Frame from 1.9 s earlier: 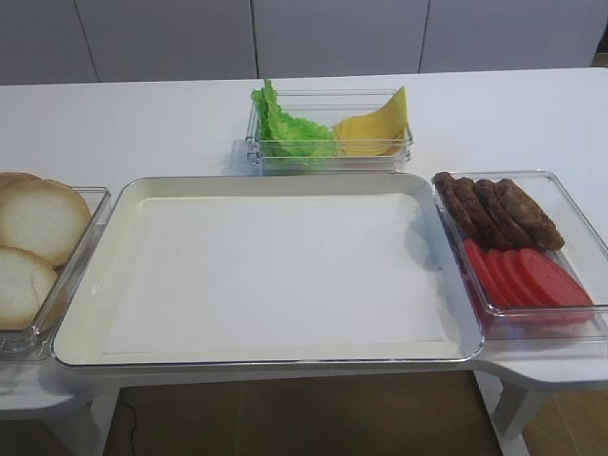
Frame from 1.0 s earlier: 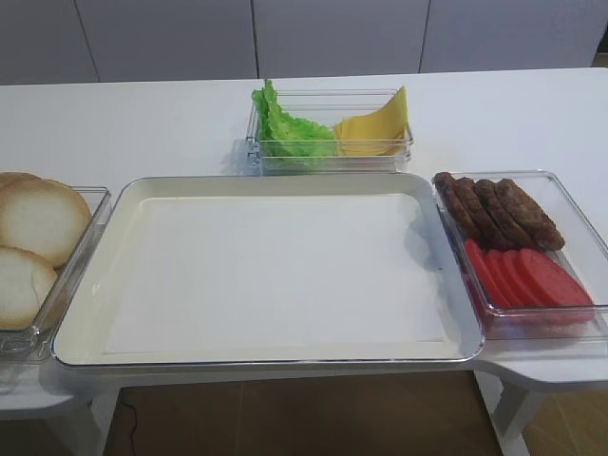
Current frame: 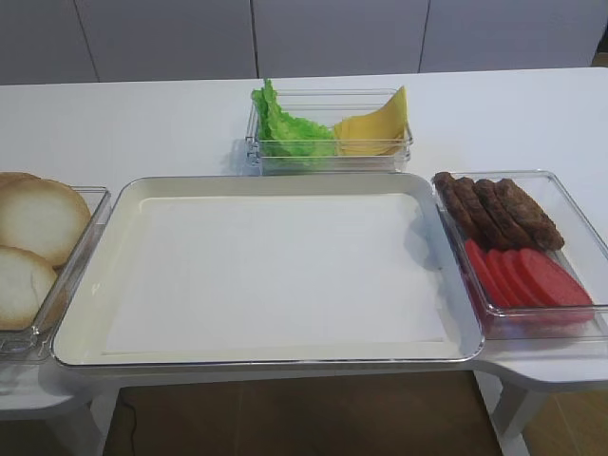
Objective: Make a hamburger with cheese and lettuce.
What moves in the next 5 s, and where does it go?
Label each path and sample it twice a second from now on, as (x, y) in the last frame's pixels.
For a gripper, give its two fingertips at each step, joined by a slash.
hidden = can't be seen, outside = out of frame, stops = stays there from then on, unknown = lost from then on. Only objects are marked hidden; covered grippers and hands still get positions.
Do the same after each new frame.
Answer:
toasted bun half: (40, 223) (40, 223) (40, 223) (40, 223) (40, 223) (41, 226) (28, 204) (13, 178) (0, 150) (5, 71) (128, 30)
robot's left gripper: outside outside/(4, 101) outside/(8, 145) outside outside outside/(10, 196) (2, 197)/(12, 201) outside/(3, 188) outside outside outside

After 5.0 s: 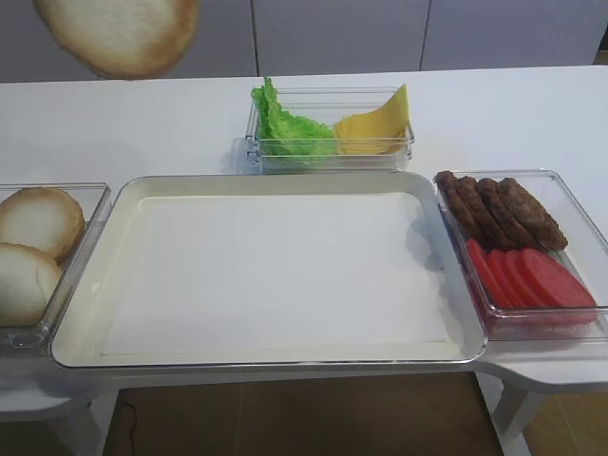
toasted bun half: (118, 23) (240, 119) (284, 212) (283, 249) (281, 263) (274, 267) (274, 276) stops
robot's left gripper: outside (190, 92)/(200, 87) (251, 195)/(261, 191) (253, 228)/(263, 225) (254, 241)/(264, 239) (248, 244)/(258, 242) (241, 241)/(275, 234) (163, 186)/(204, 189) (50, 112)/(92, 121) outside outside

